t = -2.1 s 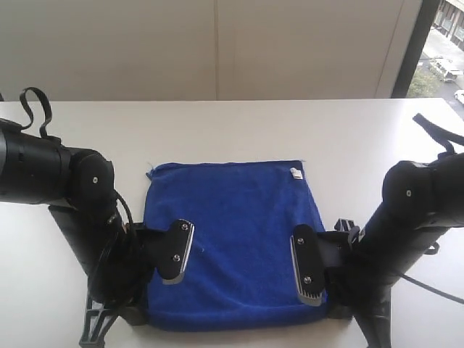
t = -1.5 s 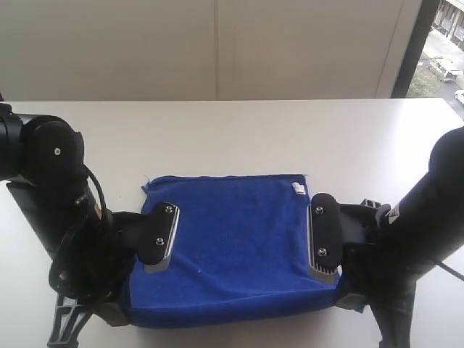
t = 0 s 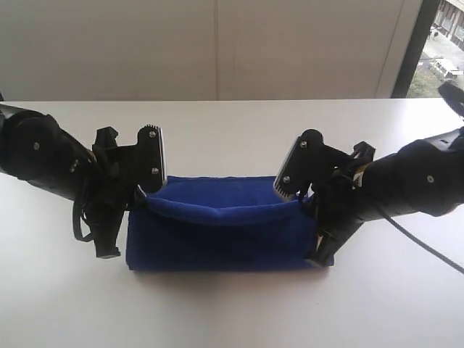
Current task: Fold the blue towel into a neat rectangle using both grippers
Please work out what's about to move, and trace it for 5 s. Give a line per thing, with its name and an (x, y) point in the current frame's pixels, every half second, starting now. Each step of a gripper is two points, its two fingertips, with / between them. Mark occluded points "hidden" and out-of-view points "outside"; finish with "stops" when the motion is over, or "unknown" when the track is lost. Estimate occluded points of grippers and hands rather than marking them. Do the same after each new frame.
blue towel: (229, 225) (229, 220) (227, 210) (226, 207) stops
robot's left gripper: (160, 149)/(161, 155) (175, 139)/(177, 144) (159, 103)/(162, 108) (167, 120)/(170, 125) (167, 124)/(176, 140) (156, 110)/(174, 135) (133, 80)/(153, 100) (167, 150)/(169, 152) (170, 178)/(172, 180) (167, 183)/(169, 185) (162, 152)/(164, 154)
robot's right gripper: (309, 210)/(309, 209) (301, 188)/(302, 187) (297, 173)/(298, 171) (301, 173)/(301, 171) (298, 176)/(299, 175) (289, 179)/(309, 158) (293, 162)/(313, 146) (281, 203)/(282, 202) (282, 216)/(282, 216) (292, 222)/(292, 222) (292, 196)/(292, 196)

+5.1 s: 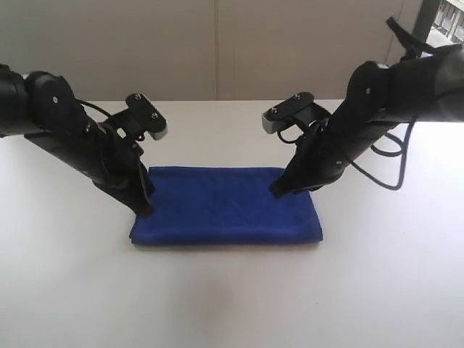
robot's left gripper: (160, 141)/(162, 142) (86, 63)/(89, 65) outside outside outside outside outside outside outside outside outside
robot's right gripper: (292, 186)/(292, 186) (343, 113)/(343, 113) outside (439, 245)/(439, 245) (434, 268)/(434, 268) (432, 276)/(432, 276) stops

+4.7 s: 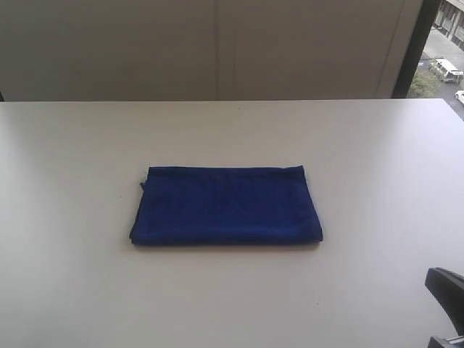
robot's right gripper: (432, 277)/(432, 276) (432, 277)/(432, 276) (432, 277)/(432, 276) (432, 277)/(432, 276) (432, 277)/(432, 276) (432, 277)/(432, 276) (440, 270)/(440, 270) outside outside outside outside

